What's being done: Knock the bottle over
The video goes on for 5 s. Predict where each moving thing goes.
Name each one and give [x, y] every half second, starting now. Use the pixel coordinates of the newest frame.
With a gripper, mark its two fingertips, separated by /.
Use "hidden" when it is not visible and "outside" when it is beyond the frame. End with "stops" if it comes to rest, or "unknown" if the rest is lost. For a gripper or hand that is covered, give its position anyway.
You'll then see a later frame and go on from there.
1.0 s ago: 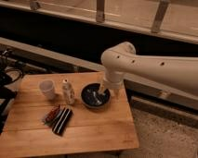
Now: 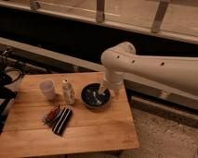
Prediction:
robot's right gripper: [99, 92]/[118, 97] [99, 92]/[118, 97] [99, 92]/[118, 97] [101, 94]/[108, 95] [100, 95]/[102, 96] [98, 97]/[100, 97] [94, 99]/[96, 99] [91, 102]/[93, 103] [89, 104]/[91, 104] [90, 102]/[92, 102] [89, 88]/[90, 89]

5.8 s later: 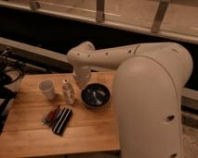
robot's right gripper: [81, 88]/[83, 88] [76, 92]/[78, 92] [78, 89]/[80, 89] [81, 79]/[82, 79] [73, 77]/[75, 77] [72, 78]/[73, 79] [69, 80]/[78, 81] [70, 82]/[77, 83] [72, 84]/[75, 84] [72, 86]/[75, 87] [72, 88]/[76, 89]

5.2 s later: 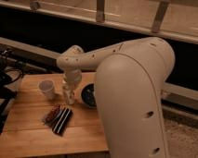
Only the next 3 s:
robot's right gripper: [72, 88]/[75, 88] [82, 80]/[86, 80] [79, 74]/[82, 75] [59, 75]/[63, 76] [51, 76]/[55, 77] [57, 75]/[60, 76] [57, 75]/[61, 77]

